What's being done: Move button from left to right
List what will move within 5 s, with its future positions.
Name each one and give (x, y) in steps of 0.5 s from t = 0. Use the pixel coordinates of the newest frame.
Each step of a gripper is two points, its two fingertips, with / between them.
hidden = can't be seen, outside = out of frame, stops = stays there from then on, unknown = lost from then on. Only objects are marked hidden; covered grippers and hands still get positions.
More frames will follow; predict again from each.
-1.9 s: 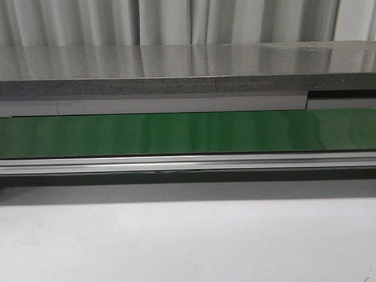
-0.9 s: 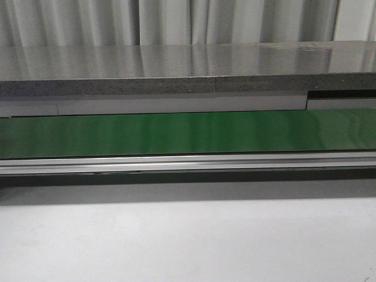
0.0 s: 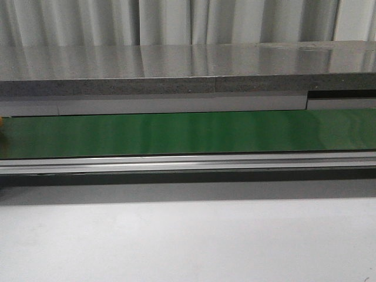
black push button with yellow cap: (1, 122) (10, 126) (29, 128) (57, 128) (86, 127) (113, 127) (142, 126) (172, 125) (201, 124) (230, 124) (259, 123)
robot's right gripper: outside outside outside outside outside outside outside outside outside outside (344, 44)/outside

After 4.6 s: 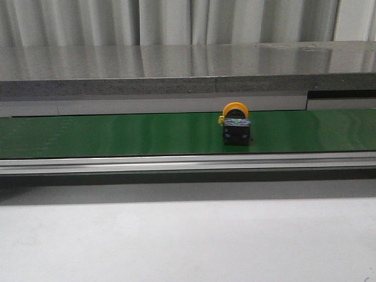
black push button with yellow cap: (236, 124) (265, 123) (294, 122) (304, 122) (308, 122) hidden hidden hidden hidden hidden hidden
robot's right gripper: outside (325, 55)/(364, 59) (294, 102)/(338, 105) (295, 128)/(329, 129) (307, 125)/(333, 125) outside outside outside outside outside outside

